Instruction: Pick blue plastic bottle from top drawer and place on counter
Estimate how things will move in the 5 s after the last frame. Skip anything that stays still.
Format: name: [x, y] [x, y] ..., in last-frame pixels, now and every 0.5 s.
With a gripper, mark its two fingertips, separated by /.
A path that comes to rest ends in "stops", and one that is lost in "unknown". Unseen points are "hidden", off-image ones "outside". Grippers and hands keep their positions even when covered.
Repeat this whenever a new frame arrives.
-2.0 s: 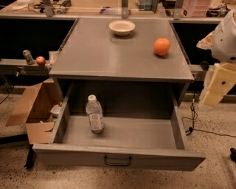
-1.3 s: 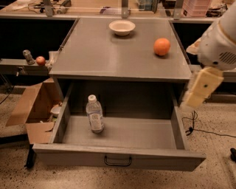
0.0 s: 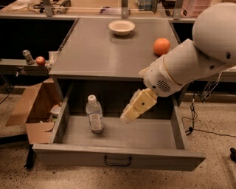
clear plastic bottle with blue label: [95, 115] [95, 115] [95, 115] [95, 115] [95, 115] [95, 115] [95, 115] [93, 116] [88, 118] [80, 111] [72, 103]
robot gripper with yellow fingers: [124, 120]/[140, 74] [121, 122]/[137, 75] [114, 132]/[129, 86] [109, 134]/[125, 90] [108, 130]/[126, 87] [101, 132]/[122, 90] [93, 134]/[115, 93] [88, 132]/[107, 98] [86, 122]/[94, 110] [83, 119]/[88, 111] [80, 116]/[81, 113]

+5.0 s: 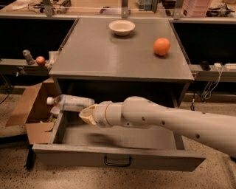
clear plastic bottle with blue label: [72, 103] [97, 105] [114, 116] stops
robot gripper with yellow fingers: [80, 116]/[81, 113] [82, 114]/[83, 111] [86, 110]/[87, 108] [91, 108]/[92, 106] [96, 106]/[97, 103] [101, 104]/[102, 102] [103, 103]/[105, 101] [99, 117]/[115, 92] [98, 122]/[118, 89] [102, 123]/[120, 91] [105, 124]/[122, 92]

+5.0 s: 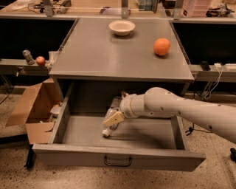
clear plastic bottle with blue label: [113, 116] [113, 116] [113, 116] [113, 116] [113, 116] [111, 115] [110, 114] [112, 104] [111, 100] [110, 96] [107, 99]
robot gripper with yellow fingers: [105, 124]/[122, 92] [102, 122]/[121, 96] [99, 119]/[120, 99] [98, 117]/[120, 102] [100, 117]/[122, 102] [98, 116]/[120, 102] [98, 115]/[118, 103] [104, 105]/[116, 98] [102, 99]/[116, 91] [101, 96]/[115, 87] [98, 100]/[112, 90]

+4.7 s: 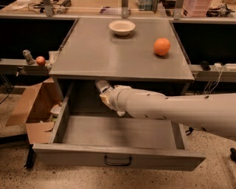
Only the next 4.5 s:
clear plastic bottle with blue label: [110, 96] [105, 100] [101, 99] [98, 92] [106, 72] [105, 67] [106, 56] [105, 45] [97, 45] [95, 54]
robot gripper with yellow fingers: [101, 96]/[115, 87] [97, 102]/[110, 91] [94, 103]/[106, 90] [92, 98]/[105, 82] [99, 79]/[115, 64] [99, 75]/[114, 59] [99, 62]/[114, 48] [99, 49]/[112, 37] [91, 48]/[104, 37] [88, 52]/[103, 37]

